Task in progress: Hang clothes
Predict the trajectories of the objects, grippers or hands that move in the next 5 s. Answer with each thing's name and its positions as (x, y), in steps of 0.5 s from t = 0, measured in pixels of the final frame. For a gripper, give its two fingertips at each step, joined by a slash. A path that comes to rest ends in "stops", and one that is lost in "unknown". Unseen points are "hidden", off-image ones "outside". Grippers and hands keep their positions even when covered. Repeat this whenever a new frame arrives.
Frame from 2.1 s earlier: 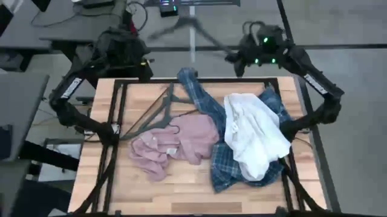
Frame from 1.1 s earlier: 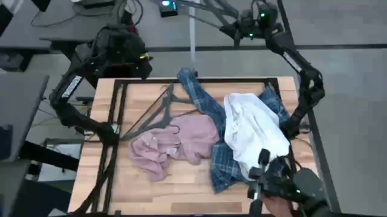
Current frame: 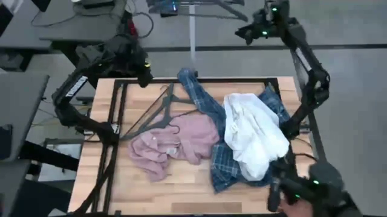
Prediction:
dark gray clothes hanger: (200, 8) (187, 5) (188, 10) (190, 8) stops
dark gray clothes hanger: (154, 116) (154, 116) (154, 116) (154, 116) (154, 115) (159, 111) (164, 110) (166, 113) (164, 116) (166, 102) (177, 89)
robot's left gripper: (147, 65)/(151, 70) (152, 94)/(155, 98) (151, 120)/(152, 125) (153, 125)/(155, 129) (155, 128)/(156, 130) (159, 116)/(159, 118) (159, 120)/(157, 121) (155, 124)/(153, 124) (155, 125)/(152, 126) (164, 112)/(160, 113) (160, 94)/(160, 96)
robot's right gripper: (233, 32)/(236, 29) (242, 61)/(244, 58) (231, 91)/(233, 88) (225, 94)/(228, 91) (225, 94)/(227, 90) (222, 87)/(224, 84) (218, 89)/(218, 84) (212, 103)/(211, 97) (209, 104)/(208, 100) (212, 101)/(212, 100) (223, 87)/(223, 86)

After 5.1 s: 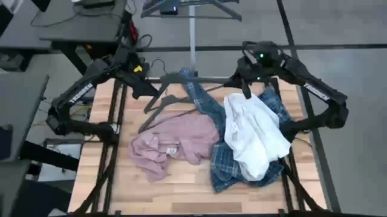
dark gray clothes hanger: (180, 86) (195, 63) (202, 31) (204, 9) (204, 8) (201, 9) (196, 8) (190, 7) stops
dark gray clothes hanger: (172, 109) (172, 109) (172, 109) (172, 109) (172, 109) (172, 109) (172, 109) (172, 109) (172, 109) (163, 105) (165, 87)
robot's left gripper: (159, 94)/(159, 96) (145, 77)/(148, 80) (144, 75)/(146, 78) (144, 75)/(146, 78) (143, 77)/(146, 80) (143, 78)/(146, 81) (150, 99)/(153, 101) (158, 107)/(161, 109) (160, 110)/(162, 113) (151, 106)/(152, 108) (141, 77)/(143, 78)
robot's right gripper: (224, 84)/(224, 83) (230, 63)/(231, 62) (242, 30)/(242, 29) (255, 10)/(256, 9) (250, 9)/(250, 8) (240, 44)/(245, 40) (235, 65)/(239, 61) (231, 75)/(235, 71) (230, 75)/(234, 71) (230, 75)/(234, 71) (226, 72)/(229, 70)

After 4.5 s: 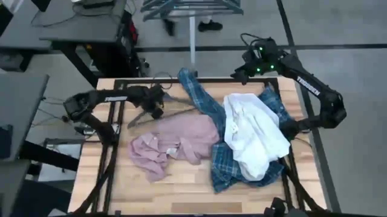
dark gray clothes hanger: (163, 105) (165, 87) (167, 68) (167, 65) (167, 66) (167, 66) (180, 48) (196, 23) (203, 12) stops
robot's left gripper: (151, 106)/(152, 108) (141, 77)/(143, 78) (143, 65)/(145, 66) (148, 65)/(149, 66) (149, 65)/(151, 67) (149, 65)/(151, 67) (139, 59)/(145, 63) (132, 56)/(138, 61) (134, 58)/(140, 63) (134, 59)/(140, 64) (136, 62)/(142, 67)
robot's right gripper: (230, 75)/(234, 71) (226, 72)/(229, 70) (216, 67)/(217, 65) (210, 72)/(211, 69) (208, 71)/(208, 69) (208, 70)/(208, 69) (217, 57)/(217, 57) (239, 30)/(239, 30) (238, 20)/(239, 20) (240, 19)/(241, 18) (241, 33)/(245, 30)

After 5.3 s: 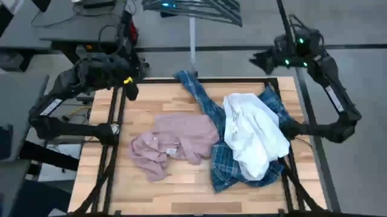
robot's left gripper: (141, 71)/(145, 76) (154, 82)/(156, 88) (155, 83)/(157, 89) (160, 88)/(163, 93) (162, 98)/(163, 103) (167, 109)/(168, 115) (156, 119)/(157, 125) (152, 120)/(152, 125) stops
robot's right gripper: (249, 58)/(253, 53) (233, 97)/(233, 96) (253, 107)/(253, 107) (249, 116)/(249, 115) (242, 123)/(242, 122) stops

